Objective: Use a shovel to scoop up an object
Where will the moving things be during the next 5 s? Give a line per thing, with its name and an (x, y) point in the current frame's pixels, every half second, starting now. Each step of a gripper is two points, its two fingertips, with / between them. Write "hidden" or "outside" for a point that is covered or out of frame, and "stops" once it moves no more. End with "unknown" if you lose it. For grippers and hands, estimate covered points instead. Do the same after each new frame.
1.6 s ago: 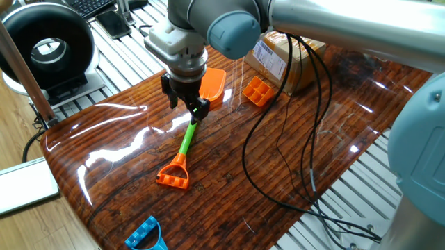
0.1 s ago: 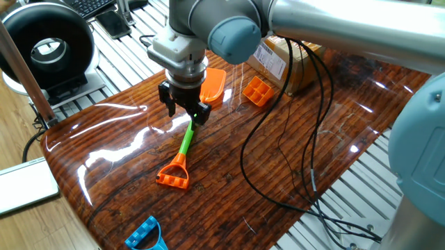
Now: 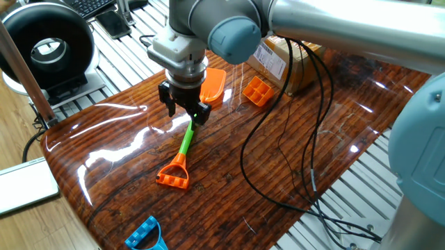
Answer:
orange toy shovel with green shaft: (194, 121) (194, 121) (194, 121) (194, 121) (194, 121) (193, 121) (194, 120) (196, 119) (196, 117) (193, 113) (189, 113)
gripper: (201, 126)/(181, 115) (201, 128)/(181, 117) (202, 129)/(183, 119) (202, 131)/(183, 120) (199, 134)/(180, 124) (195, 136)/(184, 130) (192, 136)/(192, 136) (190, 134)/(190, 134) (191, 128)/(191, 128) (186, 124)/(186, 124) (181, 123)/(181, 123)

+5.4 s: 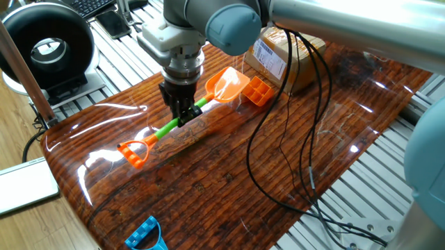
orange toy shovel with green shaft: (188, 113) (182, 116) (169, 122) (166, 123) (166, 123) (172, 124) (172, 124) (172, 124) (172, 124) (172, 124) (182, 118)
gripper: (178, 124)/(178, 124) (161, 131)/(161, 130) (162, 132)/(162, 131) (158, 132)/(158, 132) (165, 133)/(164, 132) (168, 132)/(168, 131) (165, 130)/(165, 130) (163, 129)/(163, 129) (162, 129)/(162, 129) (163, 128)/(163, 127) (170, 126)/(170, 125)

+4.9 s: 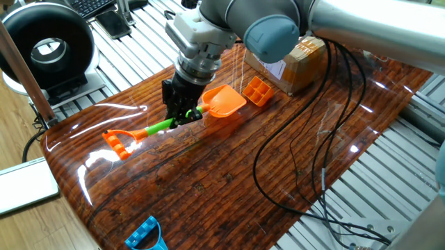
orange toy shovel with green shaft: (181, 118) (185, 118) (191, 117) (194, 116) (197, 115) (195, 116) (189, 118) (186, 119) (186, 119) (186, 119) (182, 121)
gripper: (171, 126)/(171, 125) (178, 126)/(178, 125) (183, 126)/(183, 125) (188, 125)/(187, 124) (188, 125)/(187, 124) (187, 125)/(187, 125) (183, 126)/(183, 125) (175, 127)/(175, 127) stops

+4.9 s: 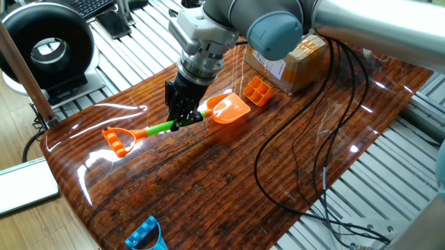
gripper: (173, 128)/(173, 128) (173, 128)/(173, 127) (175, 128)/(175, 127) (179, 128)/(178, 128) (180, 128)/(180, 127) (182, 127)/(182, 127) (182, 128)/(181, 127) (182, 128)/(182, 128) (183, 128)/(183, 128) (182, 129)/(181, 128) (178, 129)/(178, 129)

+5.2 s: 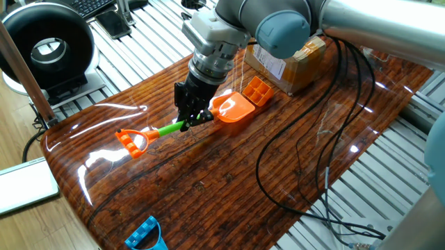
orange toy shovel with green shaft: (191, 121) (188, 121) (194, 120) (196, 119) (197, 117) (198, 116) (201, 116) (202, 116) (202, 116) (210, 114) (212, 113)
orange toy building block: (259, 92) (259, 92) (259, 92) (259, 92) (259, 92) (260, 91) (262, 90) (263, 90) (263, 90) (268, 85) (270, 83)
gripper: (179, 129)/(179, 129) (177, 129)/(177, 129) (179, 128)/(179, 127) (186, 126)/(186, 125) (187, 123)/(187, 123) (187, 123)/(187, 122) (193, 122)/(193, 122) (199, 122)/(198, 121) (197, 122)/(196, 122) (200, 123)/(199, 122) (200, 122)/(200, 122)

